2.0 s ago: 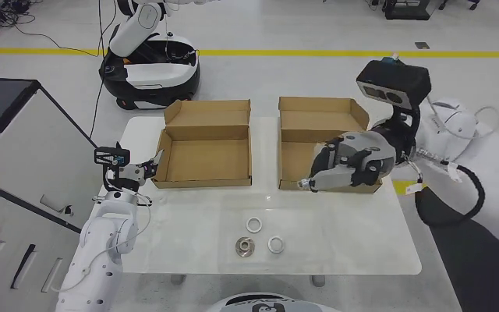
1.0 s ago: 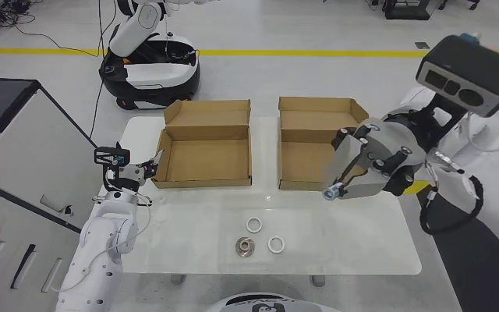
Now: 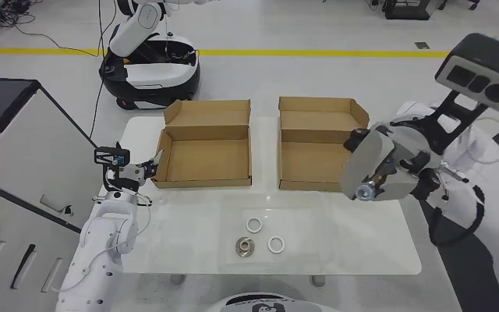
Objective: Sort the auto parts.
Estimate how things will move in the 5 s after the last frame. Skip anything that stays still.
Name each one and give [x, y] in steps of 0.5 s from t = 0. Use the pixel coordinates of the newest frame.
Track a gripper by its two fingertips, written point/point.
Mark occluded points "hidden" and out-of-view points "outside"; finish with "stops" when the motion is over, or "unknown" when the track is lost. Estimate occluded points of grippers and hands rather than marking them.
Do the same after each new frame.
small silver bolt: [366, 191] [376, 193] [367, 190] [406, 197] [379, 182] [353, 167] [342, 154] [350, 149] [342, 160] [342, 154] [339, 156]
robot's right gripper: [356, 184]/[354, 183] [342, 175]/[340, 174] [373, 185]/[371, 184] [365, 186]/[363, 185] [365, 186]/[363, 185] [312, 162]/[312, 161] [357, 157]/[357, 157] [356, 147]/[356, 147] [345, 160]/[346, 160] [347, 150]/[347, 150] [343, 156]/[344, 156]

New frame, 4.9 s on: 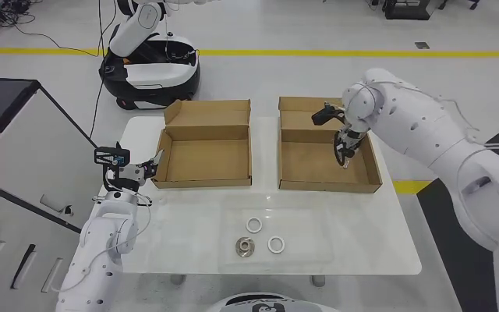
small silver bolt: [340, 156] [335, 158] [328, 158] [323, 162] [321, 167] stops
robot's right gripper: [344, 155]/[344, 155] [341, 158]/[341, 157] [334, 158]/[335, 158] [327, 161]/[327, 161] [324, 168]/[324, 167] [313, 173]/[335, 162] [305, 159]/[339, 143] [302, 159]/[335, 140] [336, 169]/[351, 155] [400, 175]/[380, 162] [399, 175]/[380, 162]

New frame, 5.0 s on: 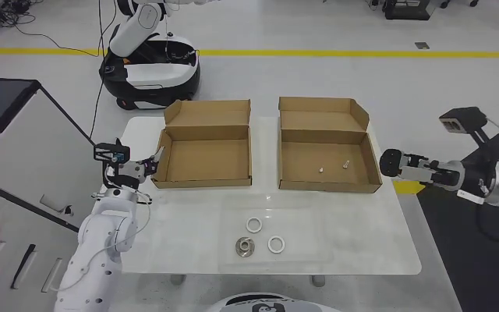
robot's left gripper: [116, 141]/[166, 149] [145, 127]/[193, 156] [197, 127]/[230, 176] [234, 135]/[245, 186] [251, 145]/[251, 197] [256, 159]/[256, 213] [261, 178]/[267, 230] [265, 193]/[271, 245] [273, 201]/[277, 253] [272, 201]/[276, 251] [270, 204]/[275, 253]

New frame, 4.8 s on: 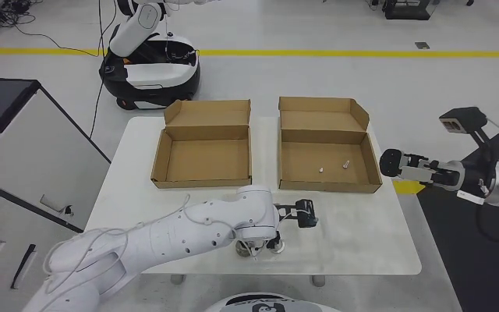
silver metal ring: [276, 245] [276, 245] [275, 244] [275, 244] [274, 244] [274, 243] [274, 243] [274, 243] [277, 238] [283, 230] [295, 212]
robot's left gripper: [270, 204]/[274, 253] [271, 202]/[275, 250] [273, 212]/[275, 241] [271, 217]/[272, 241] [272, 224]/[272, 244] [272, 227]/[273, 245] [272, 228]/[273, 245] [272, 229]/[273, 243] [273, 236]/[273, 237] [282, 222]/[282, 222] [294, 205]/[294, 206]

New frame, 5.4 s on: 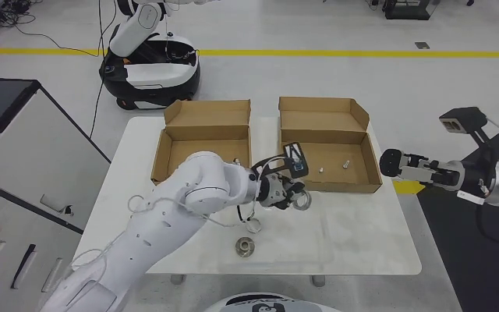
silver metal ring: [302, 200] [292, 175] [264, 155] [215, 146] [178, 149] [152, 153] [139, 157] [136, 159] [139, 160] [145, 159] [162, 144]
robot's left gripper: [301, 192]/[301, 193] [295, 169]/[295, 170] [270, 146]/[270, 147] [213, 130]/[213, 131] [190, 133]/[190, 135] [181, 135]/[180, 136] [147, 137]/[147, 138] [177, 147]/[177, 148] [138, 140]/[137, 142] [156, 141]/[156, 142] [156, 139]/[156, 140]

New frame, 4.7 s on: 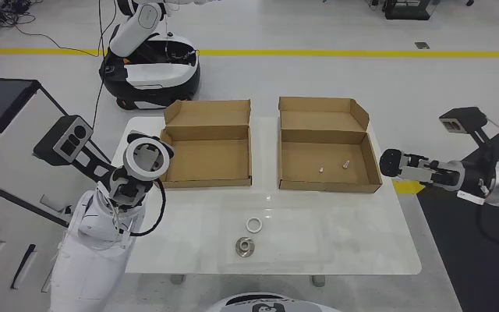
silver metal ring: [147, 158] [172, 135] [218, 124] [255, 117] [250, 123] [233, 132] [214, 155] [224, 161] stops
robot's left gripper: [156, 141]/[156, 142] [179, 121]/[178, 122] [223, 112]/[224, 113] [254, 118]/[254, 118] [252, 112]/[252, 112] [228, 131]/[228, 132] [212, 150]/[212, 151] [222, 156]/[222, 156] stops

